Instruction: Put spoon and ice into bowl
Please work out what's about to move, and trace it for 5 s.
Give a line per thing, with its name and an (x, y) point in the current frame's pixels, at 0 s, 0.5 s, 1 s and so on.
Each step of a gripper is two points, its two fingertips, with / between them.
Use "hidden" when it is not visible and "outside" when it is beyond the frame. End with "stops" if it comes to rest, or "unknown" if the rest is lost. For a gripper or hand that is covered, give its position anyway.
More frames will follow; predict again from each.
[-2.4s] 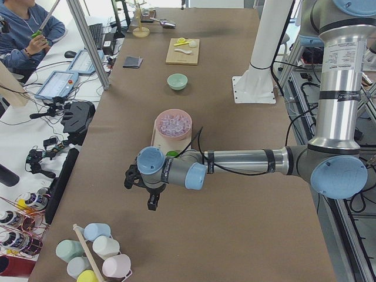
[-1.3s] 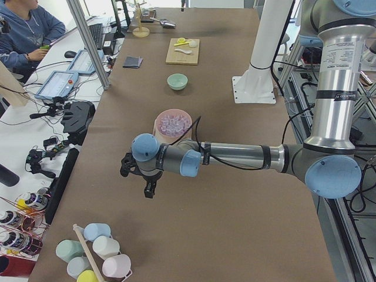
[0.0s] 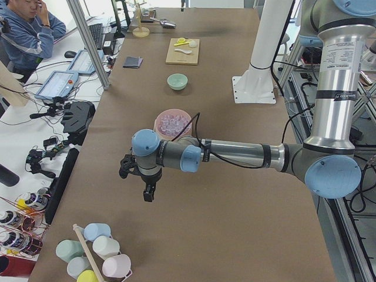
white spoon: (183, 51) (183, 51) (183, 51) (183, 51) (183, 51) (183, 51) (182, 51) (178, 52) (174, 53) (171, 57) (172, 65)
robot's left gripper: (152, 198)/(157, 178) (148, 195)/(154, 176) (140, 169)/(147, 151) (138, 140)/(146, 124) (138, 130)/(147, 116) (140, 128)/(148, 114) (141, 128)/(149, 114) (141, 126)/(149, 113) (143, 120)/(153, 109) (152, 120)/(162, 113) (158, 124)/(170, 120)
robot's right gripper: (182, 12)/(182, 8) (182, 13)/(182, 9) (178, 20)/(178, 17) (176, 33)/(175, 29) (176, 46)/(177, 41) (178, 51)/(180, 48) (180, 52)/(181, 49) (180, 52)/(180, 51) (175, 54)/(175, 53) (168, 60)/(169, 59) (167, 65)/(168, 65)

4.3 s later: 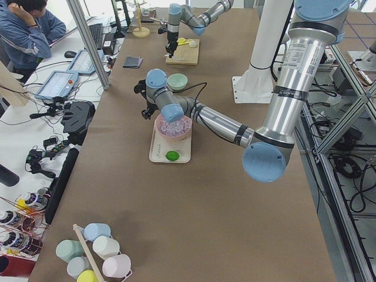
white spoon: (171, 54) (172, 62) (173, 70) (173, 77) (174, 79) (175, 79) (175, 79) hidden hidden hidden (175, 79)
clear ice cube: (169, 128) (169, 128) (169, 128) (169, 128) (169, 128) (169, 128) (169, 128) (169, 120) (169, 109) (174, 89) (176, 79)
robot's left gripper: (149, 118)/(159, 110) (156, 122)/(167, 117) (162, 127)/(174, 123) (166, 128)/(177, 125) (169, 129)/(178, 127) (169, 131)/(179, 130) (170, 130)/(177, 129) (171, 129)/(176, 128) (168, 107)/(172, 106) (174, 86)/(178, 84) (178, 75)/(181, 73)
robot's right gripper: (170, 58)/(171, 57) (166, 63)/(168, 63) (168, 70)/(170, 69) (168, 72)/(171, 71) (165, 68)/(174, 66) (167, 61)/(177, 58) (169, 58)/(178, 56) (169, 58)/(178, 55) (172, 52)/(180, 50) (172, 43)/(179, 39) (173, 33)/(178, 28)

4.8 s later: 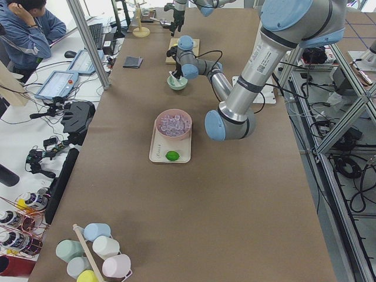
robot's left gripper: (178, 79)/(181, 77) (175, 77)/(182, 72) (170, 79)/(179, 73) (160, 103)/(167, 93) (155, 139)/(158, 124) (162, 169)/(165, 152) (164, 183)/(167, 165) (164, 185)/(168, 167) (160, 184)/(164, 166) (163, 183)/(166, 164) (162, 190)/(164, 170)
robot's right gripper: (172, 37)/(178, 33) (173, 32)/(178, 27) (174, 29)/(179, 24) (175, 23)/(178, 18) (174, 16)/(176, 11) (174, 12)/(174, 7) (174, 9)/(174, 4) stops

